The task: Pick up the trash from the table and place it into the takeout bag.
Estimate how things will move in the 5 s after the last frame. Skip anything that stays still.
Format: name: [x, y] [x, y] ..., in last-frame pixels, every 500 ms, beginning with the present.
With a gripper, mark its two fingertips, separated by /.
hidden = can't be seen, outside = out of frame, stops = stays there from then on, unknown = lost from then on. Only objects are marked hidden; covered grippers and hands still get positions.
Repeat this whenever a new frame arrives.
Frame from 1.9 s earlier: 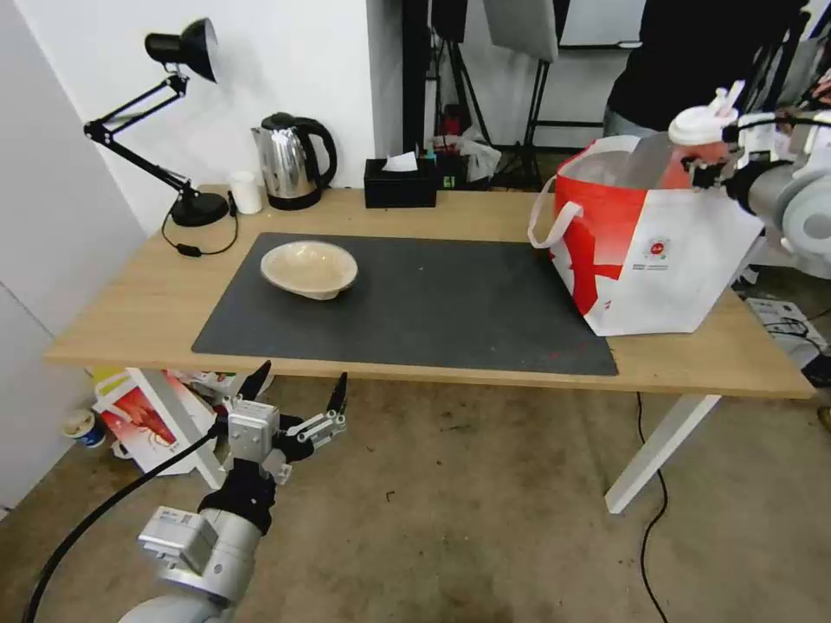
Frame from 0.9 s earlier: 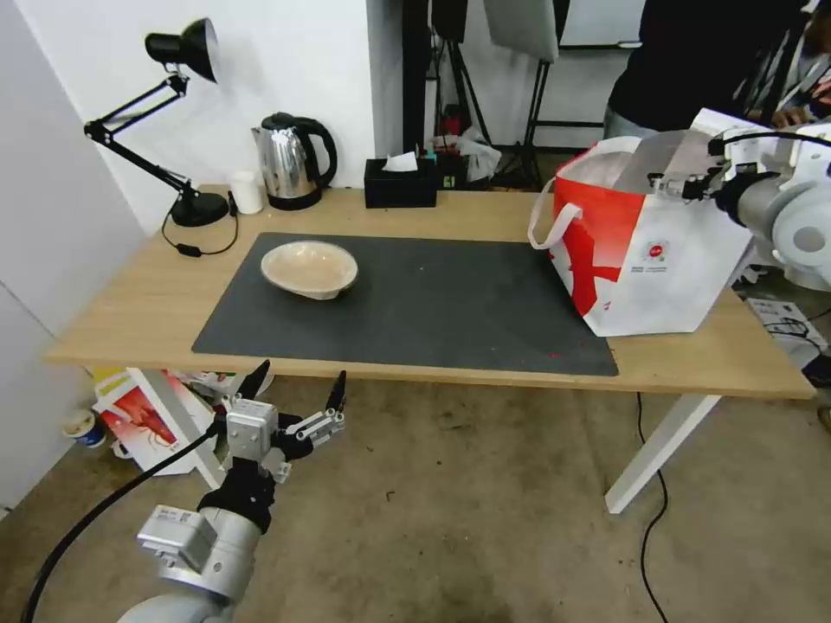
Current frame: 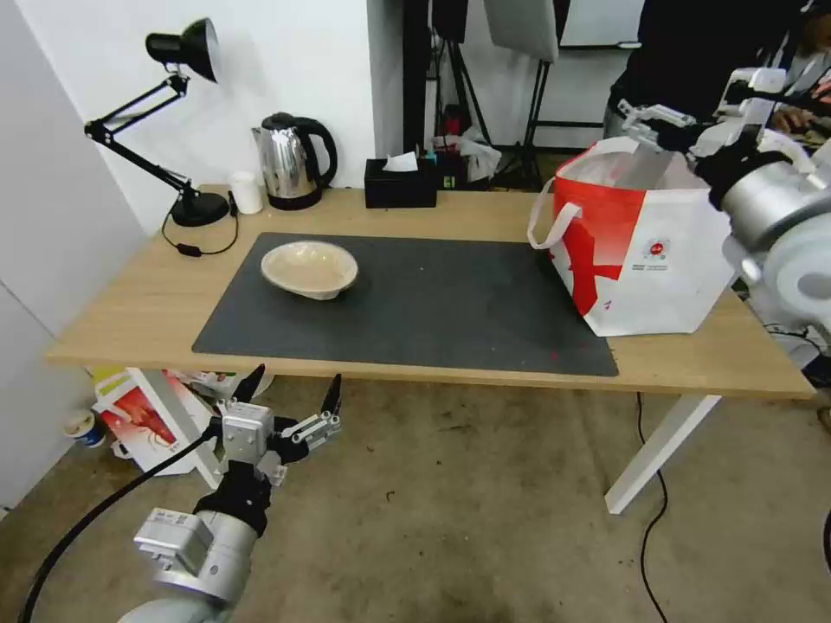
robot's left gripper: [270, 371]/[342, 380] [264, 370]/[336, 378] [258, 369]/[330, 376] [255, 371]/[327, 376] [249, 376]/[321, 381] [249, 379]/[322, 383] [251, 377]/[323, 382] [250, 377]/[324, 382] [250, 376]/[323, 381] [248, 374]/[322, 379] [209, 366]/[283, 357]
robot's right gripper: [703, 140]/[637, 143] [655, 90]/[594, 86] [703, 254]/[612, 249] [631, 357]/[549, 350] [601, 397]/[521, 391] [607, 413]/[528, 403] [605, 409]/[526, 400] [608, 404]/[528, 394] stops

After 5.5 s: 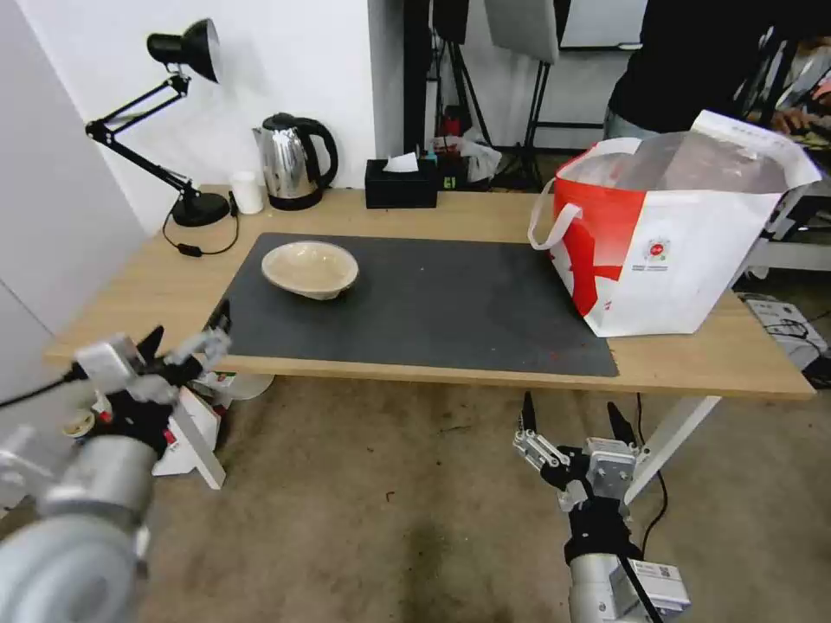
robot's left gripper: [165, 329]/[227, 304] [198, 286]/[236, 248] [242, 285]/[262, 239] [268, 284]/[288, 238] [276, 291]/[298, 248] [273, 300]/[295, 258] [280, 306]/[301, 265] [295, 302]/[316, 262] [298, 301]/[319, 263] [306, 300]/[326, 268] [311, 294]/[319, 281]

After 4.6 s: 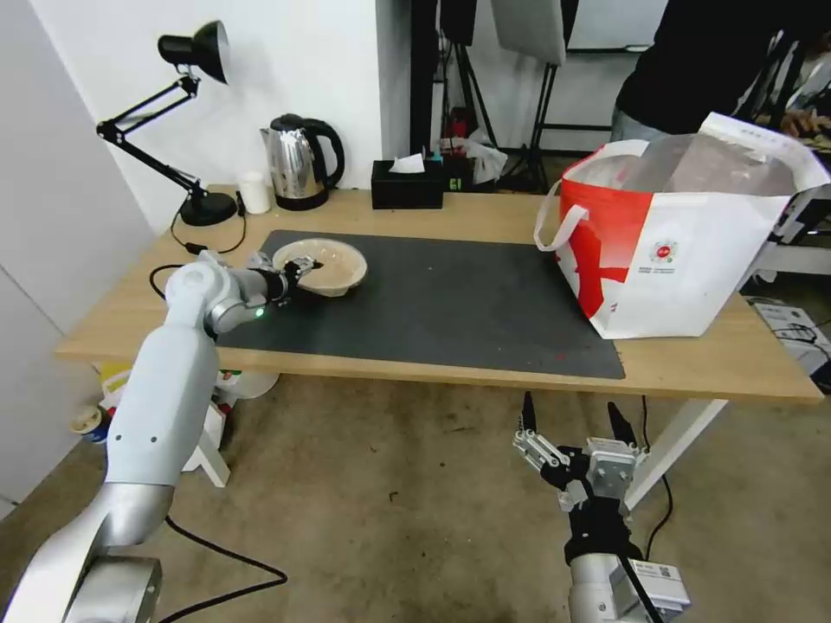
beige disposable bowl: [319, 266] [310, 269] [300, 272] [303, 250] [323, 191] [344, 133] [435, 65] [526, 51] [583, 82] [595, 119] [589, 146]
robot's left gripper: [309, 298]/[326, 269] [311, 293]/[318, 283] [310, 289]/[310, 288] [288, 290]/[288, 290] [268, 249]/[268, 248] [321, 152]/[321, 152] [415, 89]/[415, 88] [511, 65]/[511, 65] [563, 95]/[564, 95] [573, 128]/[574, 128] [566, 157]/[567, 157]

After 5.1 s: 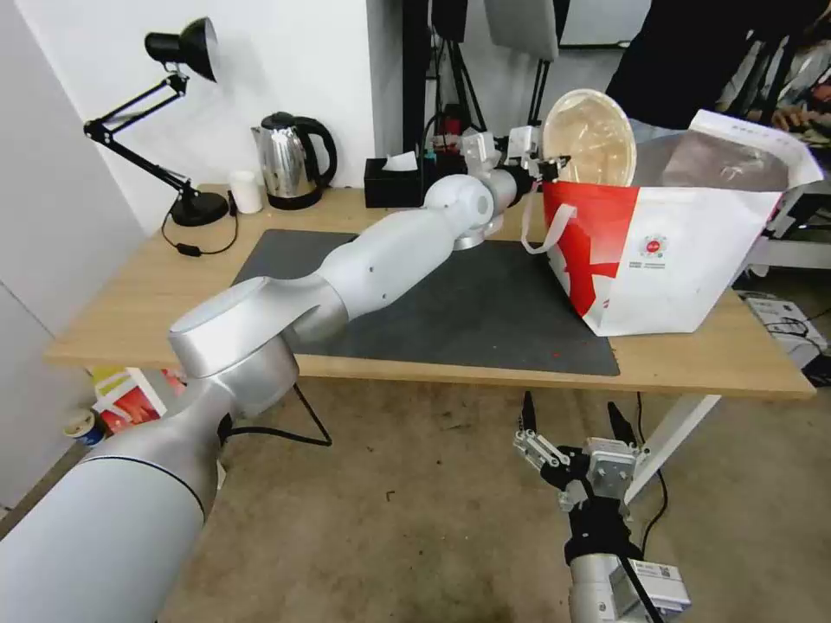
beige disposable bowl: [588, 152] [617, 158] [664, 173] [692, 185] stops
robot's left gripper: [567, 159]/[567, 159] [596, 151]/[598, 151] [584, 154]/[617, 149] [559, 151]/[613, 143] [474, 74]/[528, 68] [250, 89]/[306, 105] [178, 227]/[242, 236] [191, 307]/[260, 309] [230, 365]/[299, 366] [258, 399]/[326, 401] [260, 392]/[329, 397]

